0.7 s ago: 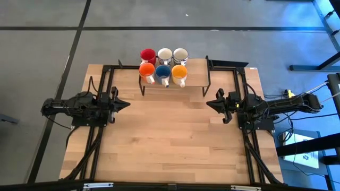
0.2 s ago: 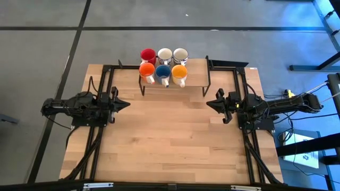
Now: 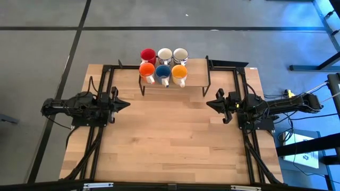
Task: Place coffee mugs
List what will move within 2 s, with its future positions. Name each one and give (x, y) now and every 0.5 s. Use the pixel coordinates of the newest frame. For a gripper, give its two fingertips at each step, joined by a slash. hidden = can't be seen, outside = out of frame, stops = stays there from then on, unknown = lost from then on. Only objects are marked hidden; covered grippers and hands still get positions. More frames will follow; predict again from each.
robot's right gripper: (207, 104)/(207, 103) (207, 104)/(207, 103) (205, 107)/(205, 107) (209, 107)/(209, 107) (213, 108)/(213, 108)

